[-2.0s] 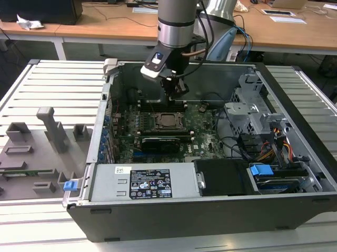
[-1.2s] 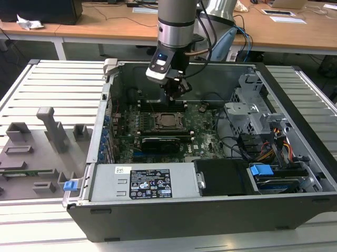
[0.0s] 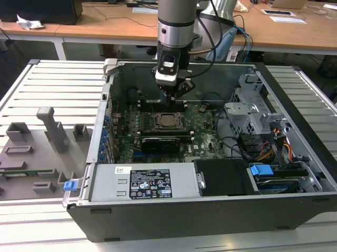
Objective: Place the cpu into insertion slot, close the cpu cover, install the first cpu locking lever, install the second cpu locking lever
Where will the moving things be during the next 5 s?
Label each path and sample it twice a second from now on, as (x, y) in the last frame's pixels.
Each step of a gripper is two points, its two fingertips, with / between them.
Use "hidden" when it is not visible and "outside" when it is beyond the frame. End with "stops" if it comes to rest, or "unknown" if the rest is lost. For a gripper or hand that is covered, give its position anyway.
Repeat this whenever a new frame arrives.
gripper: (171, 106)/(170, 106) (171, 106)/(170, 106) (171, 106)/(170, 105) (171, 105)/(171, 105) (171, 105)/(171, 105) (171, 105)/(171, 105) (171, 105)/(170, 105) (171, 105)/(170, 105) (170, 105)/(170, 105) (166, 105)/(166, 105) (162, 105)/(161, 105)

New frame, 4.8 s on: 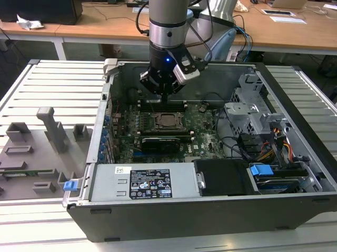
gripper: (164, 105)/(163, 105) (158, 105)/(157, 105) (153, 105)/(153, 105) (148, 105)/(148, 105) (145, 104)/(145, 104) (144, 103)/(144, 103) (144, 101)/(143, 101) (144, 101)/(144, 101) (147, 101)/(147, 101) (149, 101)/(149, 101) (150, 101)/(150, 101)

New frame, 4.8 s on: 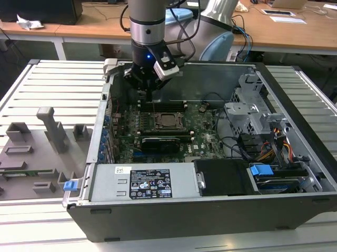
metal CPU locking lever: (154, 107) (155, 106) (159, 107) (165, 108) stops
gripper: (150, 101)/(149, 101) (151, 101)/(151, 101) (154, 101)/(154, 101) (157, 101)/(157, 101) (161, 101)/(161, 101) (161, 100)/(161, 100) (161, 101)/(161, 101) (163, 102)/(163, 102) (165, 104)/(165, 104) stops

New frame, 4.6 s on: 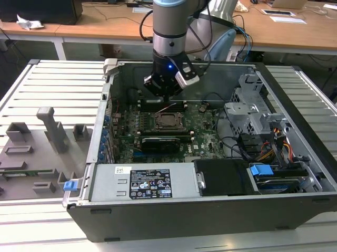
gripper: (166, 106)/(166, 106) (167, 106)/(166, 106) (168, 106)/(167, 106) (169, 106)/(168, 106) (169, 106)/(169, 106) (170, 106)/(170, 106) (171, 107)/(171, 107) (171, 108)/(171, 108) (172, 110)/(172, 110) stops

